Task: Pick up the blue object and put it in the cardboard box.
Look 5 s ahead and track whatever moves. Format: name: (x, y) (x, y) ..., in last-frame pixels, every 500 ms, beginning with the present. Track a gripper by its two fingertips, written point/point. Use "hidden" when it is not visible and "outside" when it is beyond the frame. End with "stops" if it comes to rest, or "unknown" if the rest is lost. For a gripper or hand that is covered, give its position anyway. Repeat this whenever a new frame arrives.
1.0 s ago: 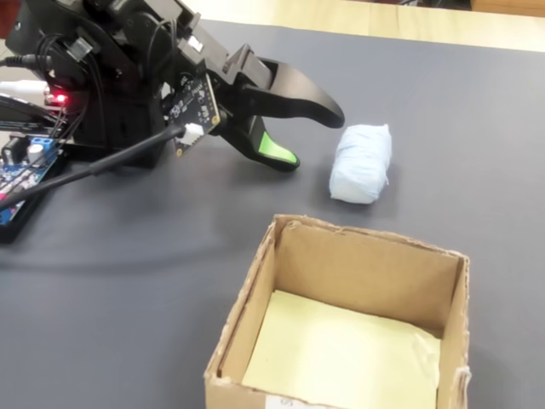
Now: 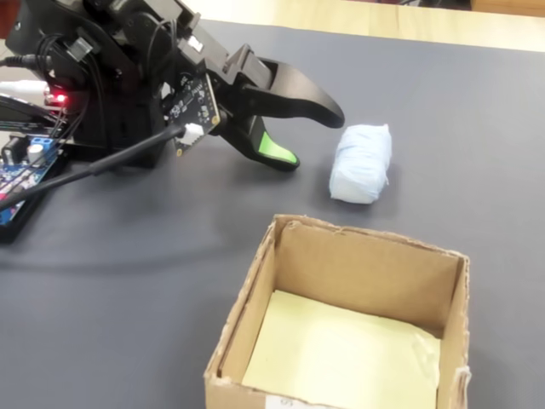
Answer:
light blue wrapped roll: (361, 164) (361, 164) (361, 164) (367, 167) (355, 165) (364, 152) (347, 122) (366, 142) (354, 238) (322, 327) (333, 337)
gripper: (333, 144)/(301, 164) (334, 144)/(296, 158) (360, 143)/(317, 151) (384, 162)/(339, 166) (377, 181)/(346, 182) (396, 158)/(367, 167) (378, 132)/(352, 147) (422, 110)/(401, 134) (385, 236)/(366, 247) (429, 150)/(397, 181) (411, 78)/(380, 118)

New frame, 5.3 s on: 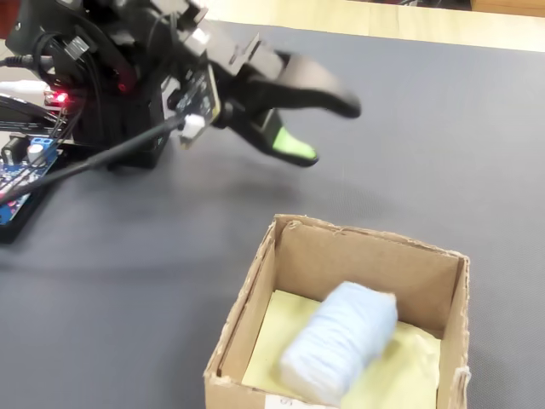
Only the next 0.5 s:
gripper: (360, 125)/(329, 151) (336, 141)/(304, 162)

